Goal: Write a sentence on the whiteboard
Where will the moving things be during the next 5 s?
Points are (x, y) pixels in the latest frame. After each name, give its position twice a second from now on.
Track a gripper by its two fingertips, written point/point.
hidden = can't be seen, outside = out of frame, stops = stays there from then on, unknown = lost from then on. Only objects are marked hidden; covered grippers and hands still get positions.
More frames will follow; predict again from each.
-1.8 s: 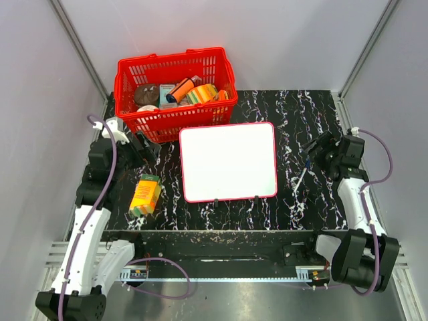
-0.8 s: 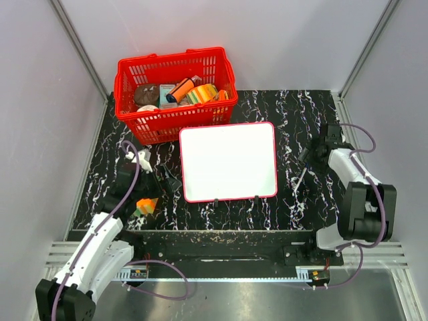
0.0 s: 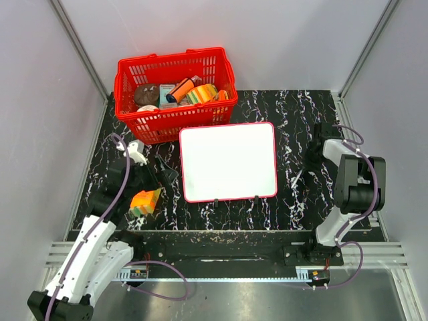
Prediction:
white marker with blue cap: (301, 172) (304, 147) (283, 144) (276, 143) (262, 149) (244, 157) (233, 166) (240, 171) stops
robot's left gripper: (156, 177)/(176, 172) (166, 173)/(184, 173) (228, 162)/(244, 170) (270, 159)/(279, 164) (262, 156)/(263, 157) (225, 167)/(226, 168) (227, 186)/(228, 187) (232, 193)/(233, 194) stops
robot's right gripper: (302, 170)/(302, 170) (306, 142)/(306, 142) (280, 138)/(280, 138) (279, 136)/(279, 136) (273, 138)/(280, 139) (261, 151)/(266, 149) (251, 171)/(248, 161) (234, 179)/(231, 172) (231, 181)/(229, 176) (233, 183)/(232, 180) (231, 179)/(231, 178)

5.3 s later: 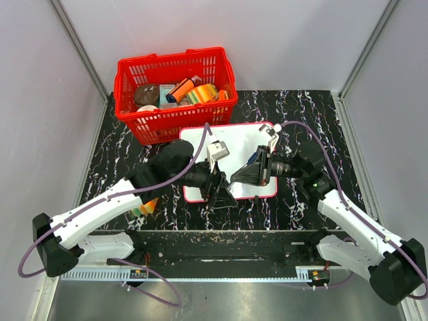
white marker with blue cap: (241, 171) (250, 169) (266, 165) (266, 164) (263, 163) (259, 160) (256, 160) (254, 158) (246, 154) (235, 149) (232, 149)
red-framed whiteboard: (228, 162) (228, 162) (228, 162) (228, 162) (228, 162) (228, 162) (232, 162) (236, 162) stops
robot's left gripper: (231, 187)/(238, 202) (198, 160)/(209, 169) (171, 167)/(182, 161) (173, 164)/(183, 159) (179, 162)/(188, 159) (190, 155)/(195, 156) (197, 157)/(197, 157) (202, 157)/(203, 157) stops
robot's right gripper: (231, 177)/(231, 177) (243, 168)/(244, 167) (260, 163)/(261, 163) (259, 163)/(260, 163) (255, 162)/(257, 162) (252, 160)/(253, 159) (248, 160)/(249, 159) (246, 159)/(247, 158) (247, 151)/(248, 151) (222, 148)/(224, 147) (223, 146)/(225, 145)

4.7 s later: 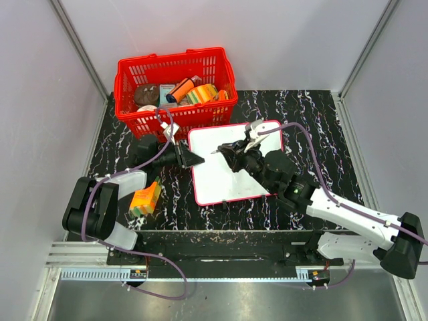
white marker with blue cap: (231, 148) (234, 149) (245, 143) (242, 141) (229, 141) (229, 137) (229, 133) (229, 131) (227, 131) (227, 133) (229, 134)
robot's right gripper: (220, 146)/(222, 144) (223, 148)/(225, 147) (244, 136)/(246, 136) (235, 141)/(237, 140) (219, 142)/(221, 141) (215, 133)/(217, 132) (217, 129)/(219, 129) (220, 128)/(222, 127) (217, 129)/(219, 128) (217, 132)/(219, 132) (220, 133)/(222, 132)

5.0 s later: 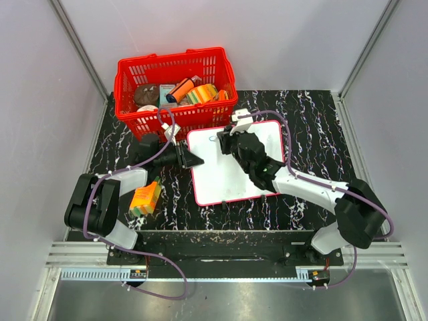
robot's right gripper: (220, 133)/(222, 132) (221, 137)/(223, 136) (218, 139)/(220, 139) (218, 140)/(220, 139) (228, 129)/(230, 129) (225, 133)/(227, 132) (224, 132)/(225, 132) (224, 132)/(226, 132) (226, 131)/(228, 131) stops

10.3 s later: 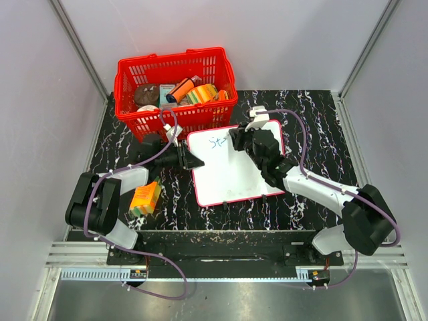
white marker with blue cap: (238, 130) (237, 132) (239, 136) (242, 135) (245, 130) (243, 130) (242, 130) (242, 131) (243, 136) (245, 141) (246, 140)
robot's right gripper: (232, 130)/(234, 129) (230, 132)/(232, 132) (232, 136)/(234, 136) (234, 135)/(236, 135) (239, 128)/(241, 128) (236, 130)/(238, 130) (236, 130)/(238, 130) (236, 130)/(238, 129) (237, 135)/(239, 135) (238, 143)/(240, 143) (237, 133)/(239, 133)

